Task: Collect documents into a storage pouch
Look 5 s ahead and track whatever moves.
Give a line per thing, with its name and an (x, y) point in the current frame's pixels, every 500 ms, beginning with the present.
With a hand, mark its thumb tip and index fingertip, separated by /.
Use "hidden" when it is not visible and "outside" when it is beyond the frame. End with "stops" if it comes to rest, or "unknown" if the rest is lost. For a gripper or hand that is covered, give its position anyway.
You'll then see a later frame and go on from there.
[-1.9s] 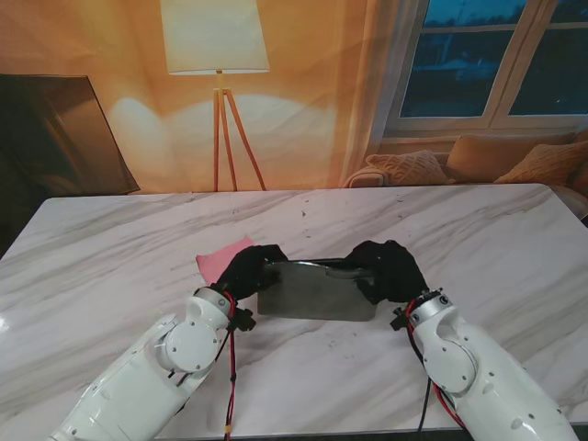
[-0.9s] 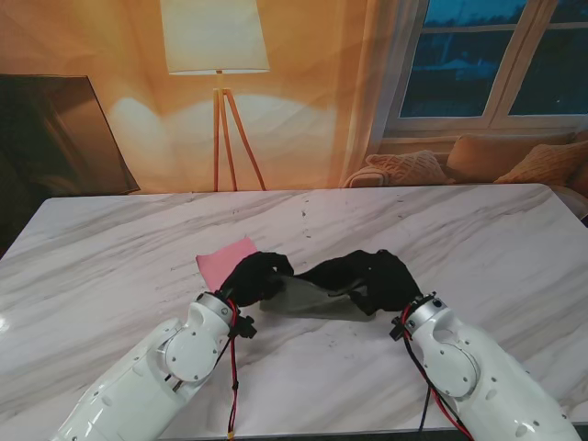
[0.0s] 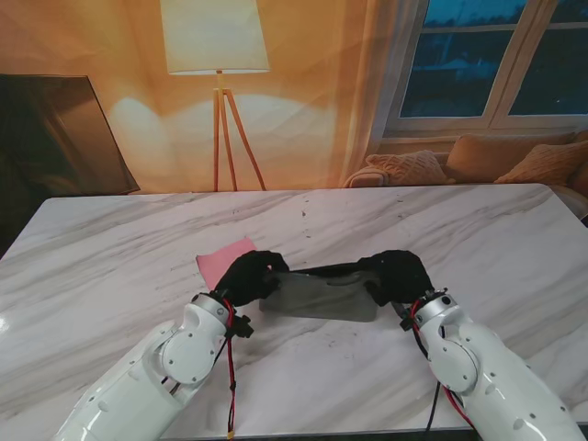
pink paper sheet: (232, 267) (232, 267) (232, 267) (232, 267) (232, 267) (232, 267) (232, 267) (235, 268) (242, 269) stops
left robot hand: (277, 281)/(288, 273) (264, 274)/(279, 252) (226, 263)/(237, 239) (201, 267)/(201, 244) (197, 267)/(186, 250) (200, 263)/(188, 258) (205, 259)/(194, 261) (209, 260)/(200, 263) (212, 265)/(207, 265) stops
right robot hand: (366, 284)/(353, 267) (365, 286)/(353, 268) (364, 288)/(353, 270) (363, 288)/(352, 271) (362, 289)/(351, 272) (360, 291)/(349, 273) stops

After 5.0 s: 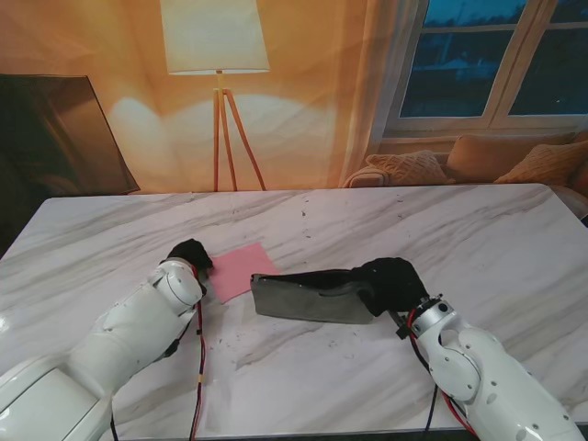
left robot hand: (212, 265)/(208, 266) (220, 260)/(209, 264) (220, 265)/(214, 265) (220, 264)/(214, 265) (221, 264)/(212, 266) (221, 262)/(211, 266) (221, 267)/(213, 267) (221, 270)/(217, 267) (222, 271)/(221, 267) (222, 266)/(222, 262) (216, 245)/(216, 239)

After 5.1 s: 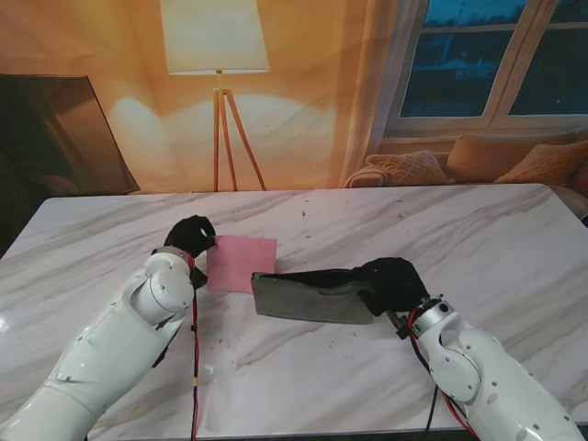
pink paper sheet: (241, 265) (233, 248) (233, 233) (246, 224) (271, 226) (293, 233) (301, 239) (307, 246) (314, 250) stops
left robot hand: (215, 242)/(215, 235) (205, 226)/(206, 219) (202, 208)/(202, 201) (212, 195)/(212, 187) (237, 195)/(237, 186) (262, 199)/(262, 192) (271, 205)/(272, 198) (278, 214)/(279, 205) (288, 216)/(288, 209) (294, 219)/(295, 212) (288, 221)/(291, 214)

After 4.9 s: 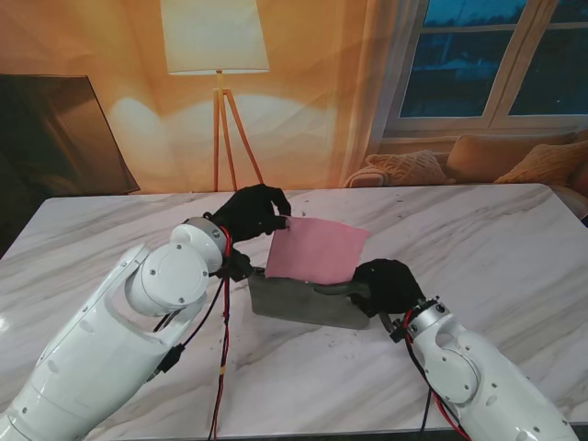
pink paper sheet: (316, 253) (320, 248) (318, 252) (316, 256) (314, 256) (313, 255) (312, 255) (312, 256) (312, 261) (311, 265) (310, 266)
left robot hand: (288, 222)/(289, 215) (293, 214)/(297, 207) (289, 224)/(292, 216) (286, 233)/(288, 225) (287, 227)/(290, 210) (289, 220)/(293, 195) (295, 225)/(300, 205) (301, 235)/(307, 223) (300, 242)/(308, 230) (298, 246)/(307, 233) (296, 248)/(305, 235)
right robot hand: (351, 296)/(345, 277) (351, 296)/(345, 277) (351, 295)/(345, 277) (352, 295)/(345, 277) (351, 295)/(345, 277) (351, 295)/(345, 277) (351, 295)/(345, 277) (351, 295)/(346, 276) (353, 294)/(347, 273) (355, 292)/(349, 270) (357, 289)/(350, 263)

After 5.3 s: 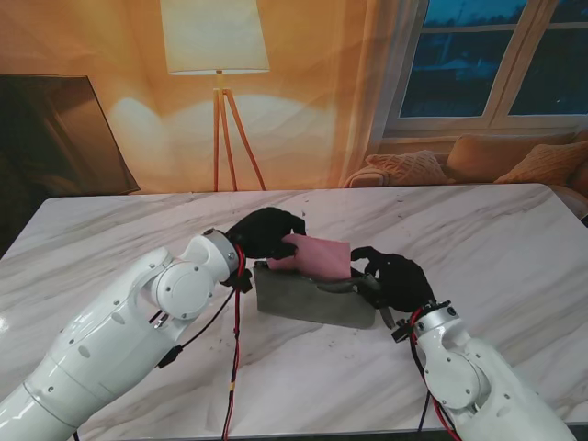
grey zipper pouch: (315, 294) (315, 296) (315, 297) (315, 296) (315, 296) (315, 296) (314, 295) (308, 288) (302, 282) (299, 281) (298, 281)
pink paper sheet: (310, 267) (314, 275) (317, 284) (317, 293) (317, 293) (316, 294) (316, 294) hidden hidden hidden hidden
left robot hand: (296, 250)/(304, 236) (302, 260)/(310, 246) (307, 269)/(315, 255) (310, 272)/(317, 260) (310, 275)/(317, 262) (310, 278)/(316, 265) (308, 280)/(314, 266) (296, 273)/(303, 262) (285, 266)/(291, 257) stops
right robot hand: (357, 288)/(350, 256) (356, 292)/(353, 259) (355, 295)/(354, 262) (355, 294)/(350, 268) (355, 293)/(350, 269) (355, 291)/(350, 270) (356, 289)/(351, 269) (363, 282)/(361, 262) (370, 276)/(371, 255) (369, 279)/(370, 260) (357, 288)/(358, 266)

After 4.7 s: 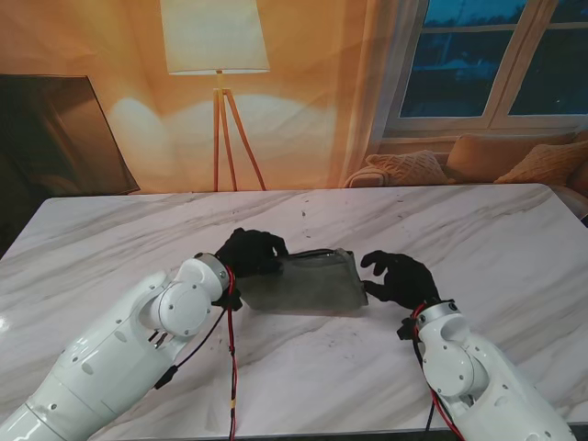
left robot hand: (281, 266)/(287, 256) (282, 266)/(288, 256) (285, 268)/(292, 258) (289, 266)/(298, 256) (287, 251)/(297, 234) (291, 256)/(303, 237) (307, 285)/(318, 271) (317, 303)/(326, 288) (319, 311)/(329, 294) (320, 311)/(329, 295) (325, 313)/(333, 295)
right robot hand: (363, 284)/(362, 265) (353, 292)/(355, 266) (347, 294)/(351, 269) stops

